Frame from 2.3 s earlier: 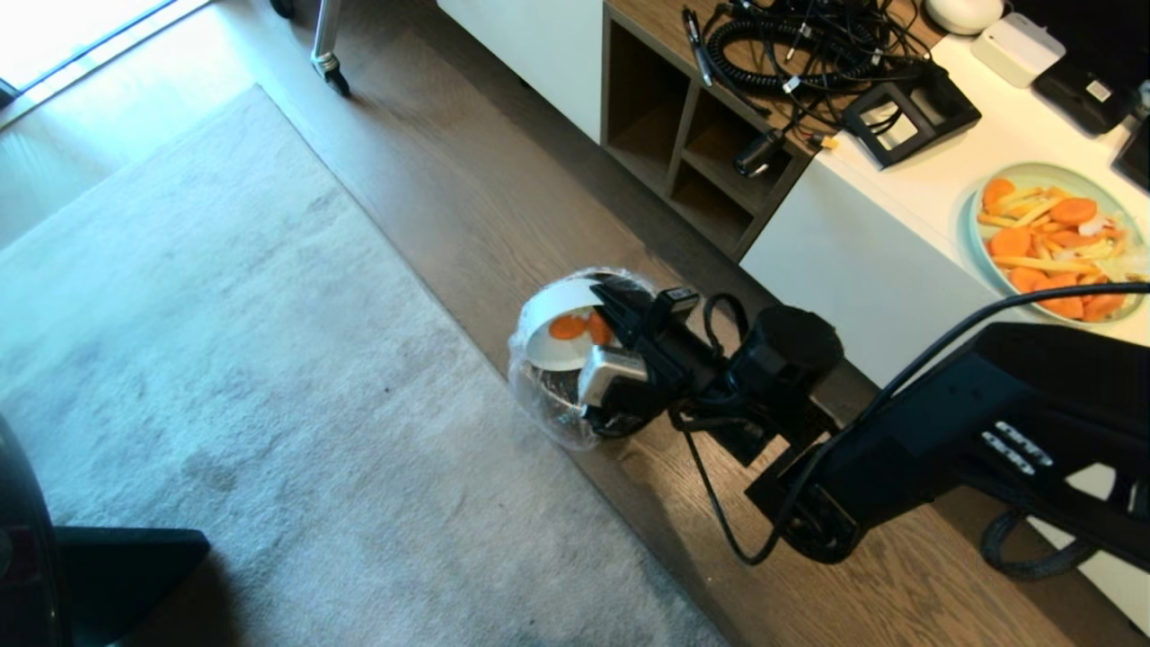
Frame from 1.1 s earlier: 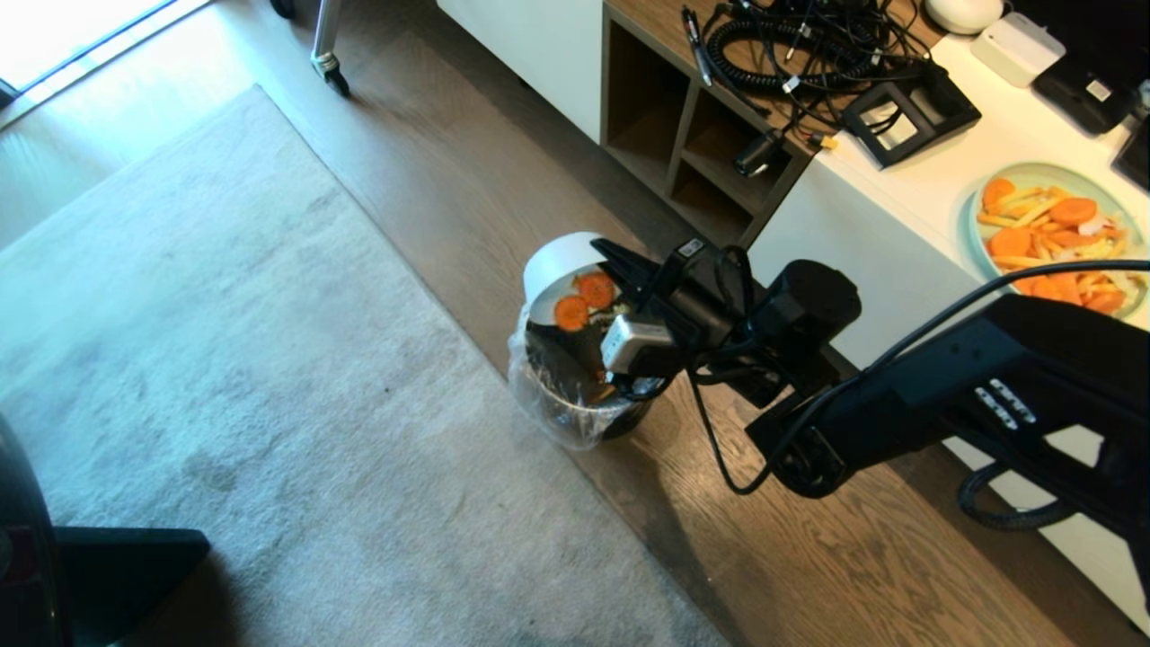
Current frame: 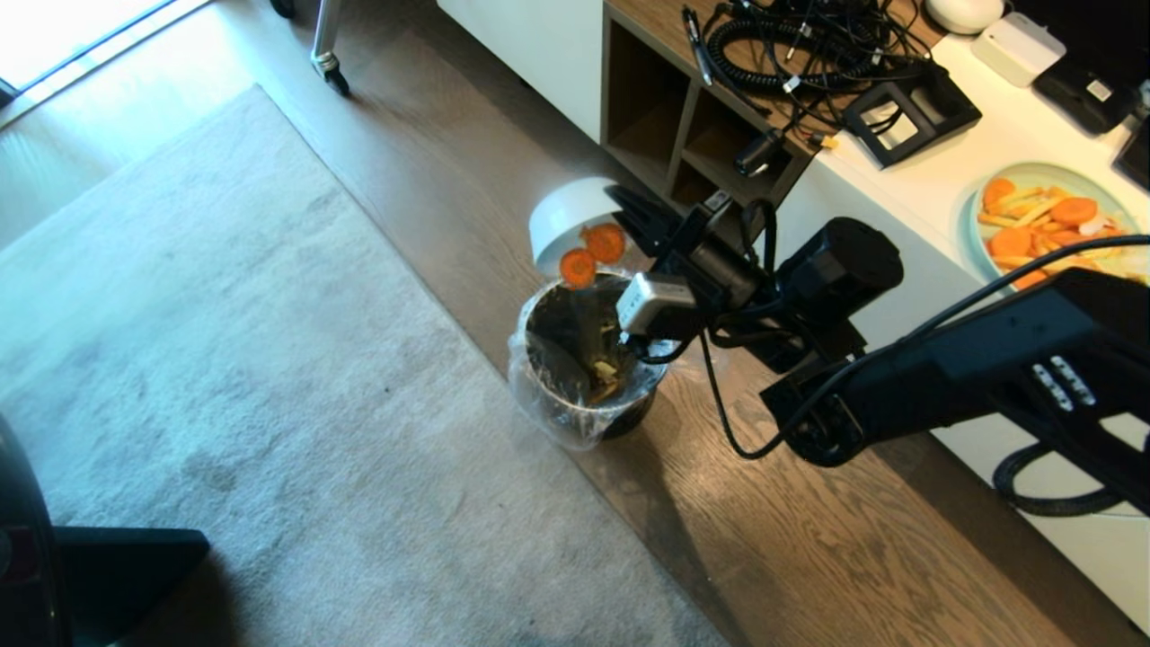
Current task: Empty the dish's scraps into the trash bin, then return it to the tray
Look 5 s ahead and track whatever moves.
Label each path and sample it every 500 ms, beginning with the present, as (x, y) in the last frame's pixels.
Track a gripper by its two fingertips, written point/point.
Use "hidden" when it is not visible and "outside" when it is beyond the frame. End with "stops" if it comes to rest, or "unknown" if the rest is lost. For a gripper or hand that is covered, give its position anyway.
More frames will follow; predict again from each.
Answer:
light blue bowl: (580, 228) (580, 218) (581, 218) (582, 226) (574, 238) (551, 204) (540, 164) (545, 166) (548, 154) (548, 119) (580, 140)
orange carrot slice: (579, 268) (581, 287) (594, 375) stops
orange carrot slice: (606, 243) (604, 270) (600, 390) stops
pale food scrap: hidden hidden (597, 239) (598, 248) (596, 261) (577, 234) (570, 204) (575, 212) (586, 269) (599, 359) (600, 365)
robot's right gripper: (605, 190)/(607, 187) (608, 180)/(610, 177) (608, 173)/(609, 169) (607, 193)/(608, 190) (603, 191)/(604, 188) (592, 140)/(594, 136) (582, 113)/(584, 108) (581, 129)/(584, 124) (585, 122)/(588, 118) (590, 61)/(593, 56) (620, 89)/(623, 84)

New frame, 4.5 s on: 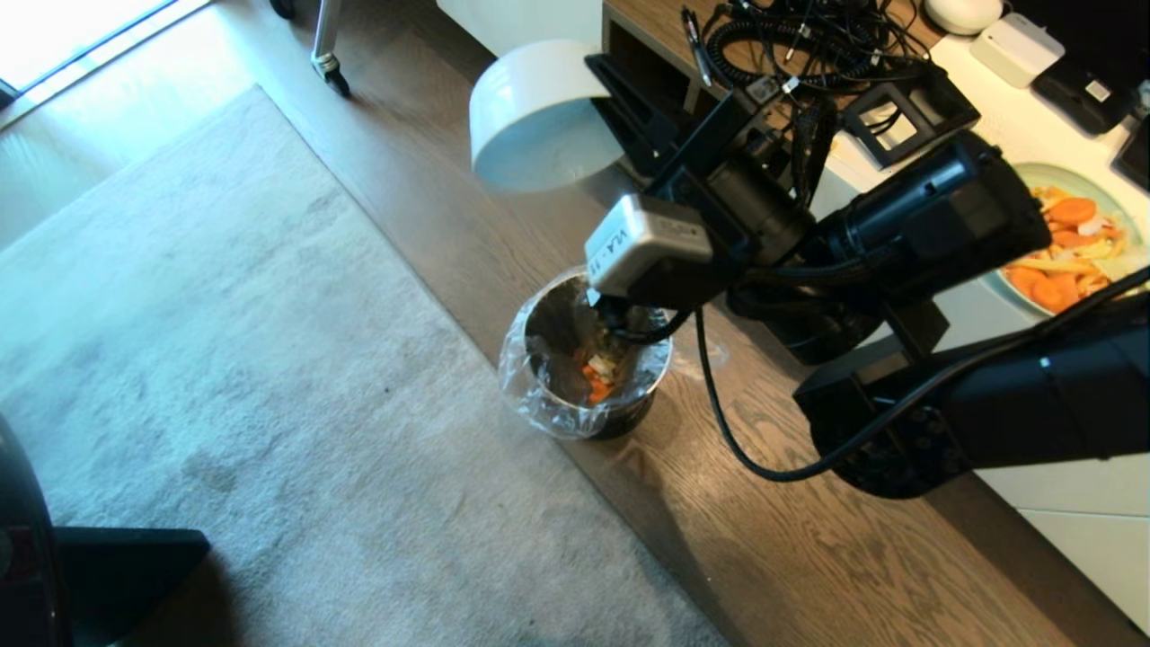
light blue bowl: (548, 117) (587, 139) (681, 126) (741, 202) (801, 279) (890, 439) (931, 534) (1030, 573) (1063, 616) (1063, 637) (1053, 641)
robot's right gripper: (588, 69)/(591, 64) (626, 85)/(629, 81) (736, 79)/(740, 75) (759, 165)/(762, 161) (839, 223)/(842, 220) (931, 392)/(934, 390) (990, 514)/(994, 513) (1112, 565)/(1117, 565) outside outside outside

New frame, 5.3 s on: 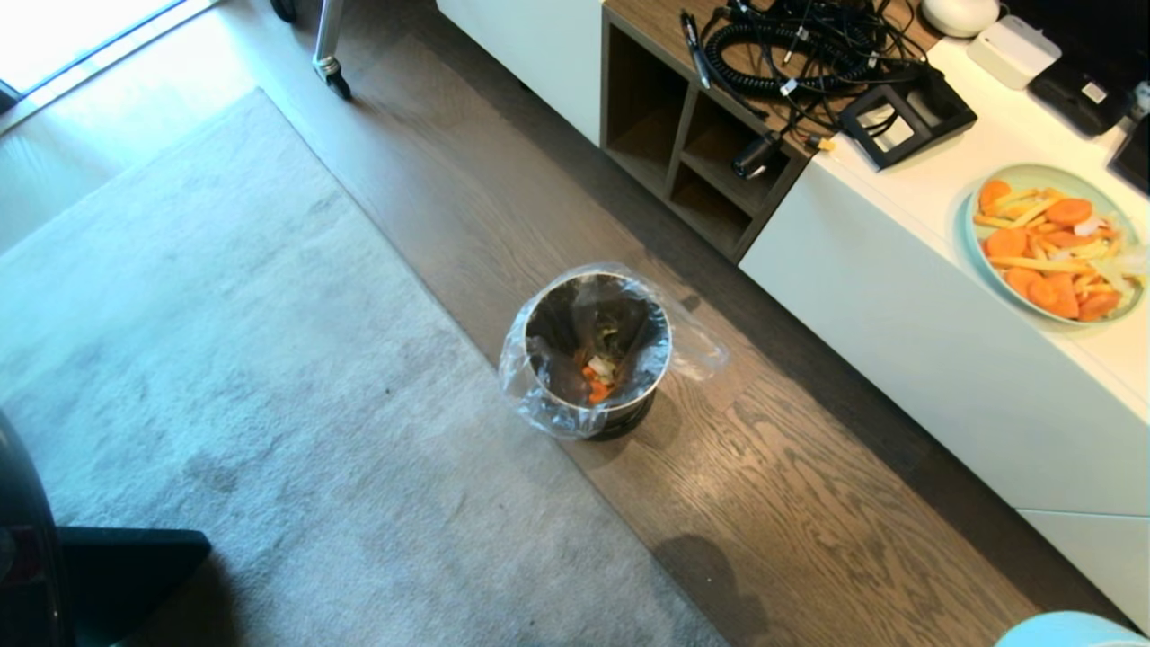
orange carrot slice: (593, 374) (593, 374) (593, 377) (592, 387) (591, 404) hidden hidden hidden hidden hidden hidden
orange carrot slice: (598, 390) (598, 390) (598, 393) (598, 402) (597, 415) hidden hidden hidden hidden hidden hidden
pale food scrap: (600, 365) (600, 365) (600, 368) (600, 378) (600, 402) (598, 428) (600, 453) hidden hidden hidden hidden

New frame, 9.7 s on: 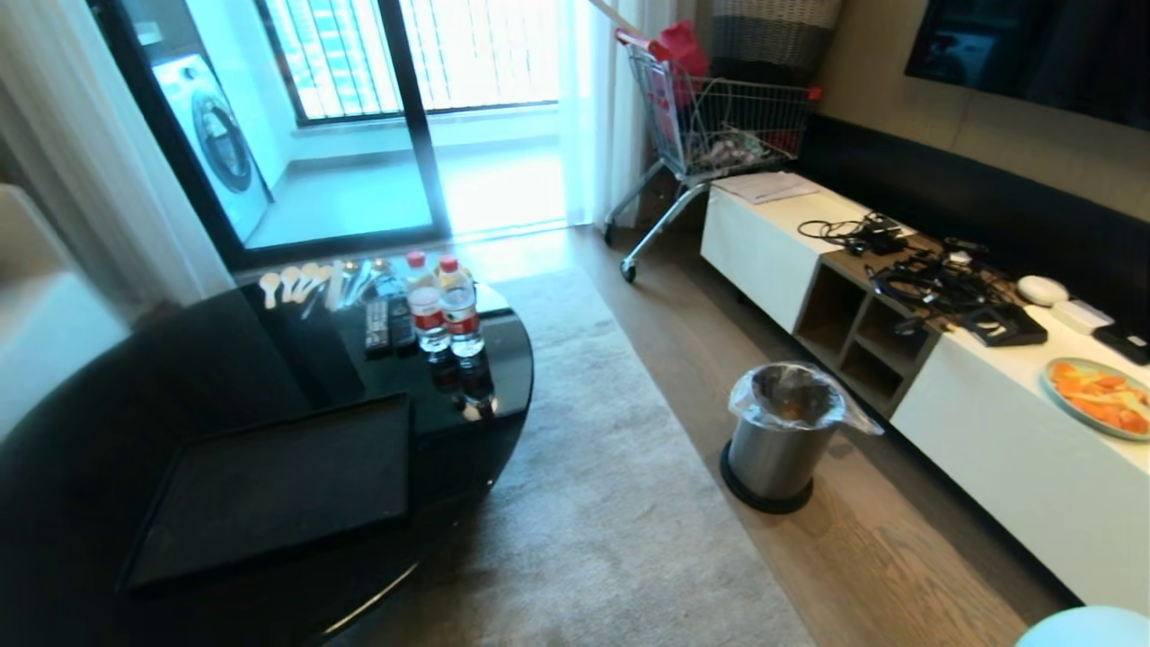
light blue bowl: (1091, 638) (1091, 638) (1091, 638) (1091, 638) (1091, 638) (1091, 638) (1091, 638) (1094, 637) (1106, 616) (1064, 497) (885, 367)
robot's right gripper: outside outside outside outside outside outside outside outside outside outside (929, 309)/(932, 307)

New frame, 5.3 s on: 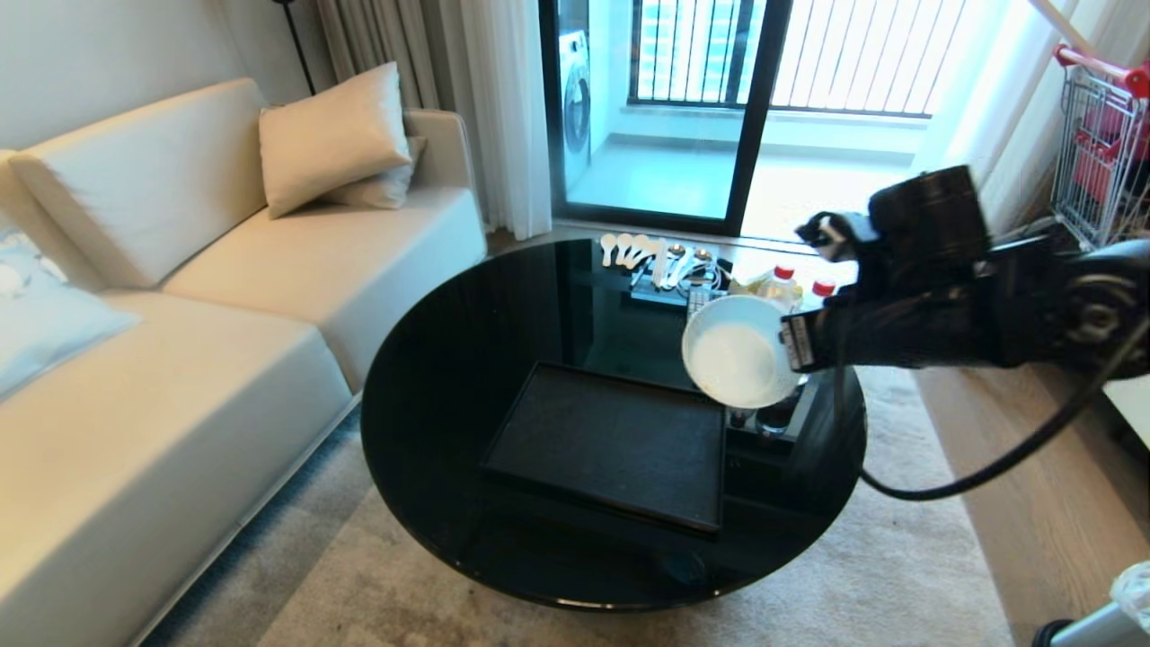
light blue bowl: (742, 352) (698, 399) (654, 446) (665, 437) (674, 430) stops
robot's right gripper: (789, 334)/(792, 333) (713, 417)/(716, 417) (692, 442)/(695, 442) (700, 437)/(702, 438) (709, 433)/(713, 435) (692, 420)/(731, 432) (689, 373)/(749, 388) (800, 326)/(856, 332) outside outside outside

